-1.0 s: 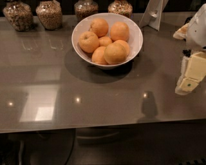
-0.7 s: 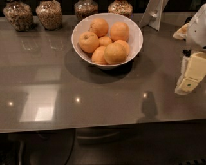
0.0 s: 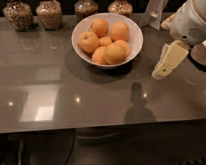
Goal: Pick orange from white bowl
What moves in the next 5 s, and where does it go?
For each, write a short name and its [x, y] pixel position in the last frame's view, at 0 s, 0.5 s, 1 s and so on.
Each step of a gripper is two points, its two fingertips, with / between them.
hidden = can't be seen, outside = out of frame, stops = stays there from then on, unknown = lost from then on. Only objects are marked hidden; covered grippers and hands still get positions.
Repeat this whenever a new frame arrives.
robot gripper with cream fingers: [155, 77]/[162, 25] [137, 64]/[152, 17] [127, 57]/[147, 15] [123, 56]/[145, 16] [118, 54]/[143, 19] [112, 53]/[137, 24] [107, 54]/[133, 29] [102, 57]/[128, 35] [98, 59]/[124, 38] [102, 60]/[124, 43] [106, 61]/[124, 47]

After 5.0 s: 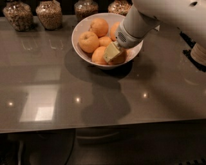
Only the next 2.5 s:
large orange: [116, 54] [116, 54] [116, 54] [116, 52] [117, 46] [118, 42]
robot gripper with cream fingers: [106, 61]/[124, 47] [105, 61]/[123, 47] [105, 61]/[123, 47] [106, 59]/[124, 45] [107, 53]/[125, 40] [107, 50]/[126, 36]

